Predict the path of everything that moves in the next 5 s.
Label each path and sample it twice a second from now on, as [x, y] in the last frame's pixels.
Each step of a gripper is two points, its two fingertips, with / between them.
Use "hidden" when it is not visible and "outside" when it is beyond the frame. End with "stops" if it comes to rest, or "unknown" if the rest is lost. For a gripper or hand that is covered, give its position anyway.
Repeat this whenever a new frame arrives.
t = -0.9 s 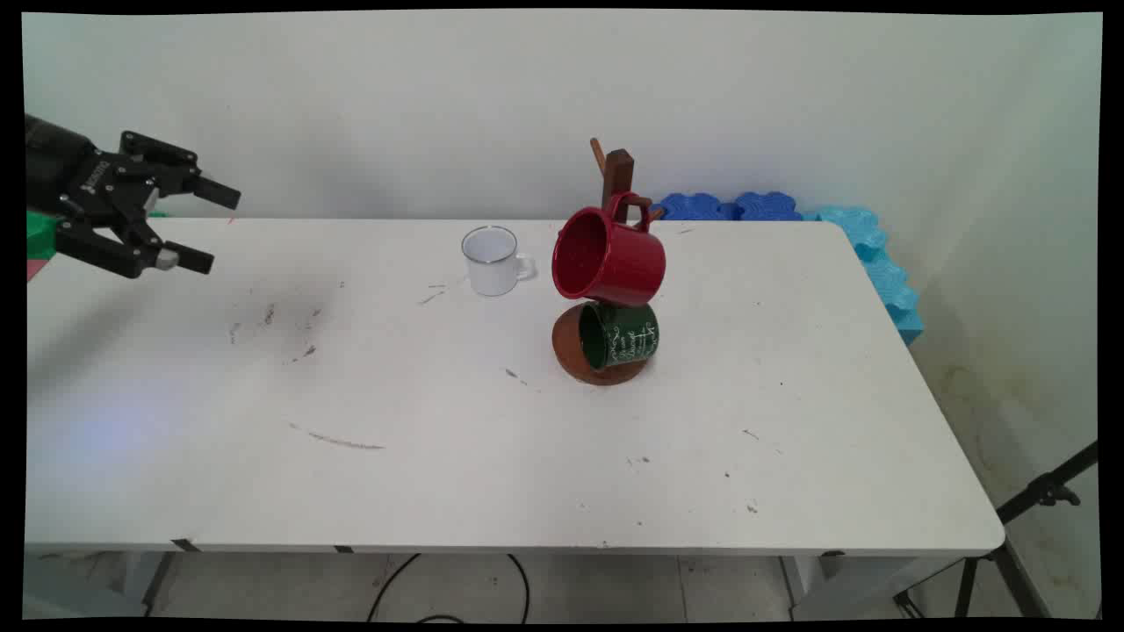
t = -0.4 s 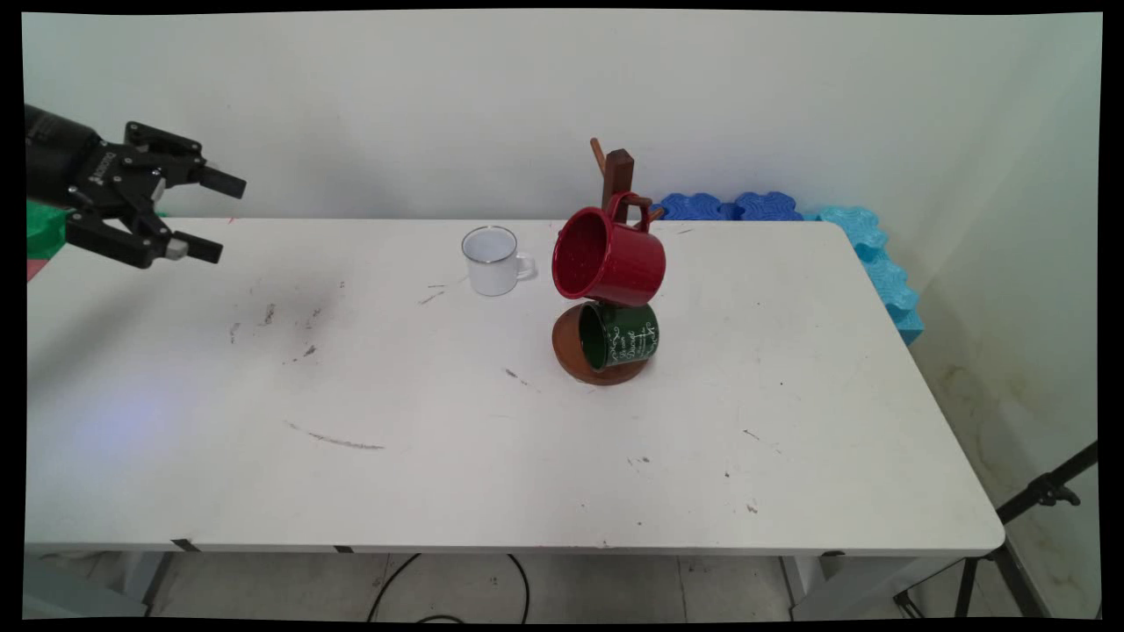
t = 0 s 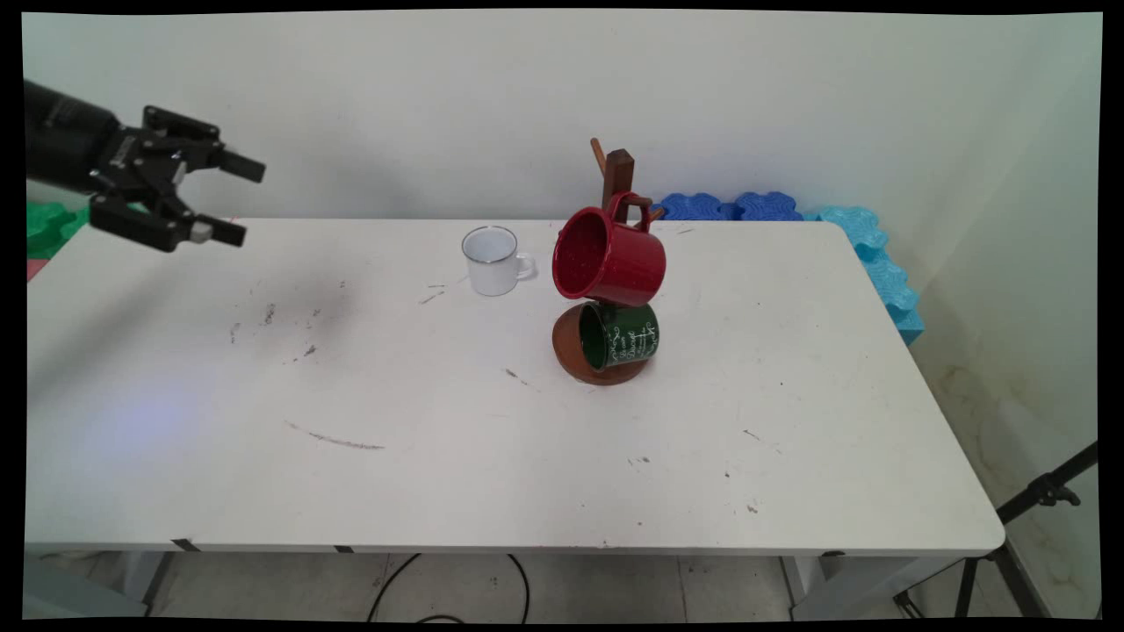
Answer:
robot gripper: [263, 174]/[242, 237] [338, 153]/[332, 209] [431, 154]/[446, 201] [516, 193]/[545, 227] [568, 228]/[604, 257] [598, 248]/[638, 278] [614, 259]/[651, 283] [632, 269]/[653, 281] [649, 274]/[658, 279] [661, 276]/[670, 281] [658, 283]/[667, 290]

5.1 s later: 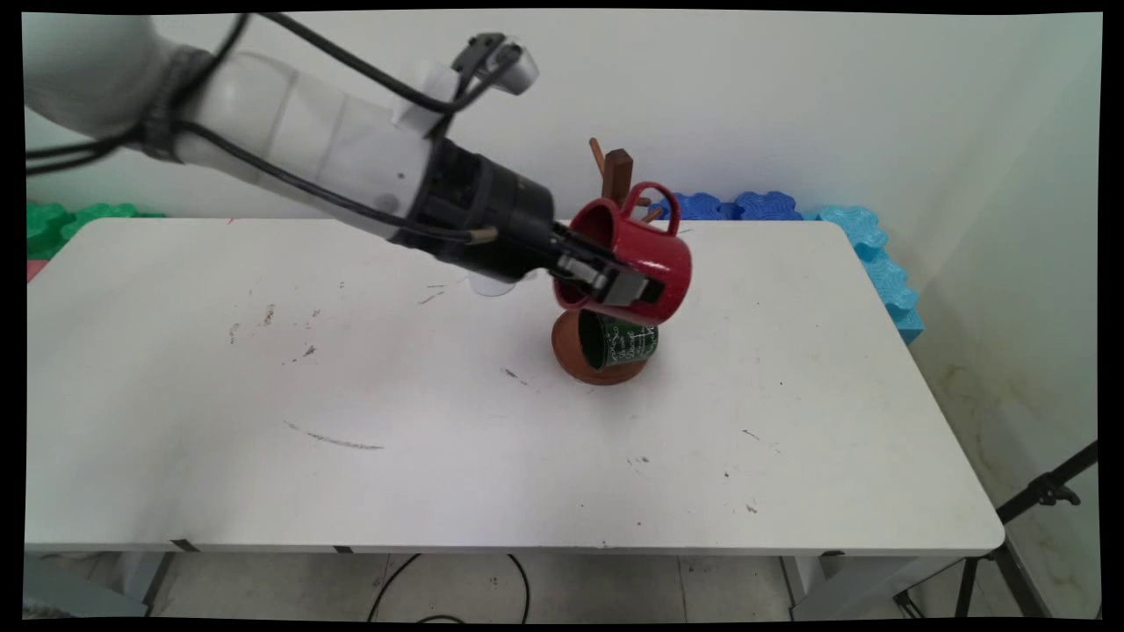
red mug: [623, 258] [558, 247] [467, 241] [442, 250] [428, 262] [414, 273] [432, 284] [452, 294] stops
robot gripper: [653, 286]/[662, 293] [583, 280]/[590, 285] [479, 276]/[483, 283] [450, 283]/[452, 290] [432, 292]/[432, 299] [414, 301]/[412, 308] [430, 309]/[428, 316] [448, 316]/[447, 323] [453, 319]/[451, 326] stops

